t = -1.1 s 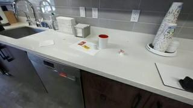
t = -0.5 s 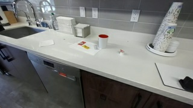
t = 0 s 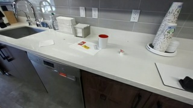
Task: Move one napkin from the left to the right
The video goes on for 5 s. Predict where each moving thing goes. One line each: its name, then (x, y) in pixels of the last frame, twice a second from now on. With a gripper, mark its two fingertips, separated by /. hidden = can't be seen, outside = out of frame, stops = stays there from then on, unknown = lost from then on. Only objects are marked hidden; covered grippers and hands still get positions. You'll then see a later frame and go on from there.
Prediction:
gripper: (6, 28)/outside (27, 24)/(14, 25) (39, 34)/(28, 34) (41, 34)/(30, 34) (42, 33)/(31, 33) (46, 39)/(37, 38) (51, 42)/(42, 41) (53, 43)/(45, 42) (55, 44)/(47, 43) (55, 44)/(49, 44) (54, 44)/(49, 43)

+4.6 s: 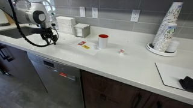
white paper napkin: (46, 43) (45, 43) (44, 42) (45, 40) (50, 38) (52, 44) (54, 48) (57, 50) (59, 51) stops
gripper: (55, 44)/(49, 44) (53, 44)/(49, 43) (49, 42)/(49, 42) (47, 35)/(47, 35) (48, 32)/(48, 32) (56, 43)/(56, 43) (61, 50)/(61, 50) (66, 53)/(61, 52) (65, 53)/(60, 52) (65, 50)/(61, 50) (62, 46)/(51, 46)

